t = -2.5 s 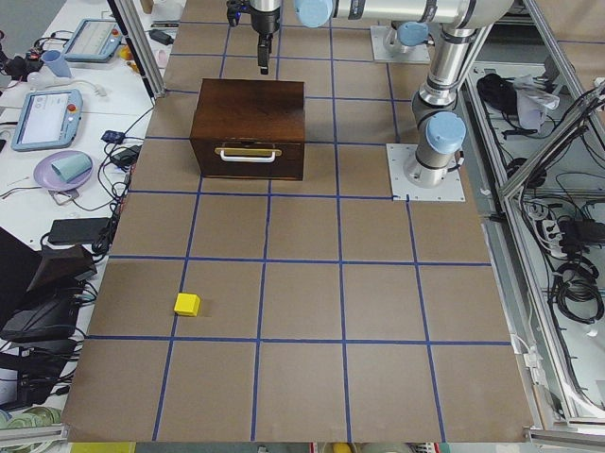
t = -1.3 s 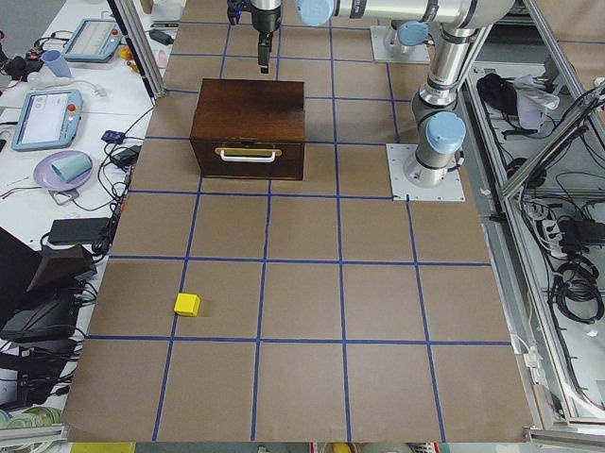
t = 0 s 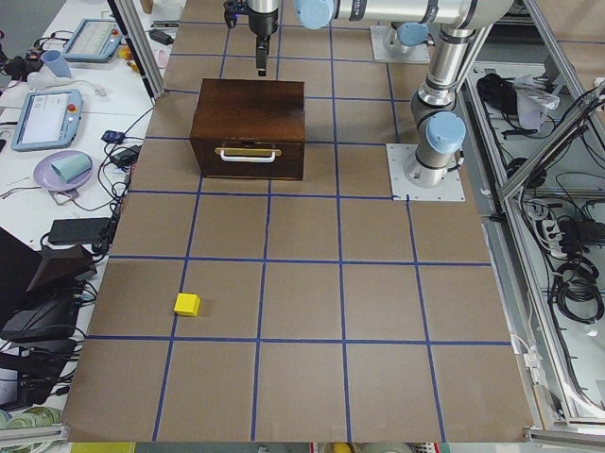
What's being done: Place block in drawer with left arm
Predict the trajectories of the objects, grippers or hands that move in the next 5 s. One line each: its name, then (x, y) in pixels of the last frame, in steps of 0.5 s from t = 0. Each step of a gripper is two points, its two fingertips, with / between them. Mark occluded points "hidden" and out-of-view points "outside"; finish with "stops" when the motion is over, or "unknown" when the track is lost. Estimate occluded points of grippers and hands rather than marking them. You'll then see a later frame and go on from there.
robot's left gripper: (262, 77)/(265, 56) (255, 98)/(256, 77) (242, 135)/(243, 112) (230, 169)/(236, 145) (230, 179)/(237, 154) (237, 183)/(242, 157) (241, 182)/(246, 156) (245, 183)/(249, 157) (244, 185)/(248, 159) (244, 189)/(248, 163) (244, 194)/(248, 168)

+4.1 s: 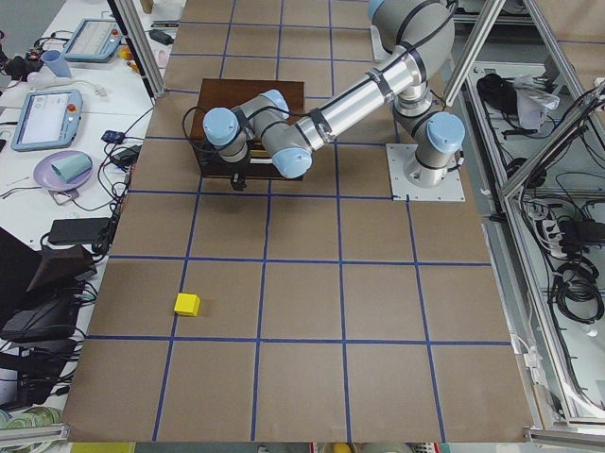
wooden drawer with white handle: (248, 153) (248, 155) (248, 157) (247, 159) (247, 161) (247, 163) (246, 164) (246, 166) stops
robot's left gripper: (244, 185)/(248, 160) (244, 190)/(248, 164) (244, 194)/(248, 168) (244, 197)/(248, 171) (245, 202)/(249, 176) (244, 205)/(248, 179) (244, 208)/(248, 183) (246, 215)/(249, 189) (247, 219)/(251, 193) stops

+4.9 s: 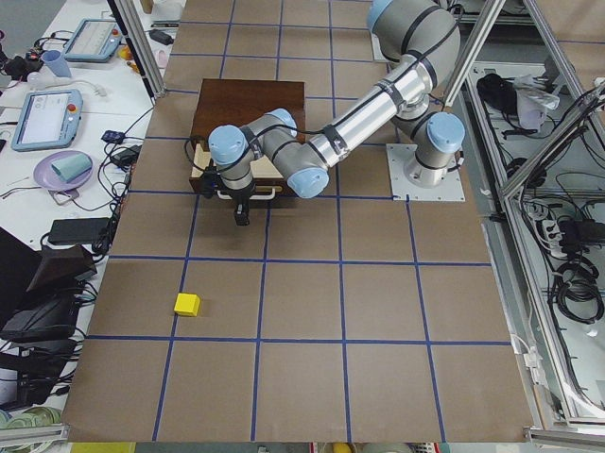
robot's left gripper: (247, 223)/(250, 197) (246, 223)/(250, 197) (246, 225)/(250, 199) (246, 225)/(249, 198) (243, 227)/(246, 200) (227, 238)/(231, 210) (206, 260)/(210, 231) (189, 284)/(194, 255) (186, 302)/(192, 272) (181, 311)/(191, 282) (184, 322)/(194, 293)

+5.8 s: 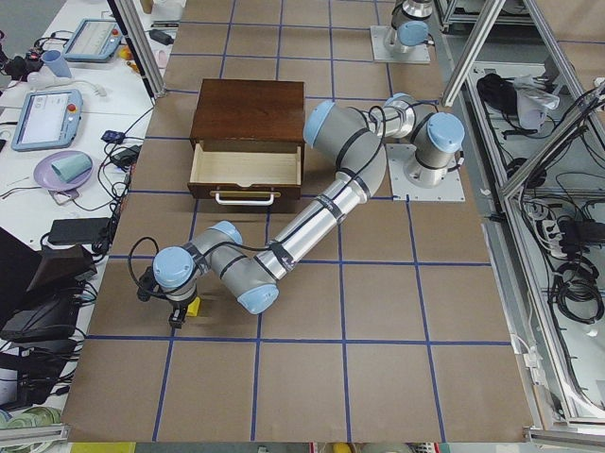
yellow block: (187, 304) (188, 306) (192, 297) (196, 286) (211, 253) (227, 217) (236, 186) (241, 164) (242, 165) (243, 165) (245, 169)
robot's left gripper: (182, 320)/(191, 292) (184, 315)/(189, 295) (183, 311)/(189, 294) (190, 294)/(196, 277) (207, 261)/(212, 244) (223, 224)/(227, 208) (236, 194)/(238, 178) (239, 167)/(239, 152) (238, 166)/(238, 152) (241, 172)/(241, 158) (244, 176)/(244, 162)

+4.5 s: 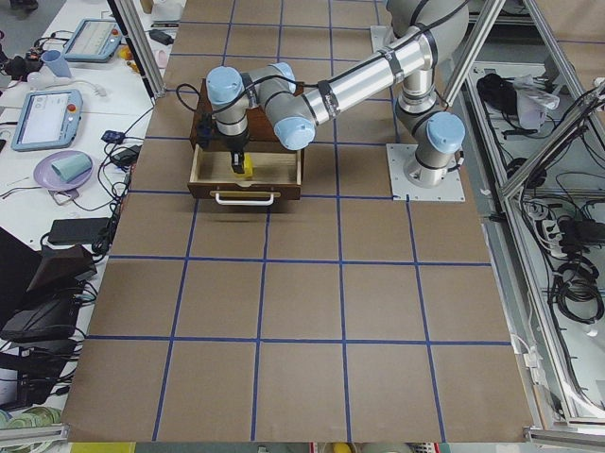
robot's left gripper: (241, 172)/(241, 159) (244, 176)/(244, 163) (244, 178)/(245, 162) (242, 179)/(242, 155) (240, 169)/(240, 145) (248, 147)/(247, 123) (264, 115)/(263, 91) (267, 97)/(268, 75) (270, 79)/(271, 59) stops

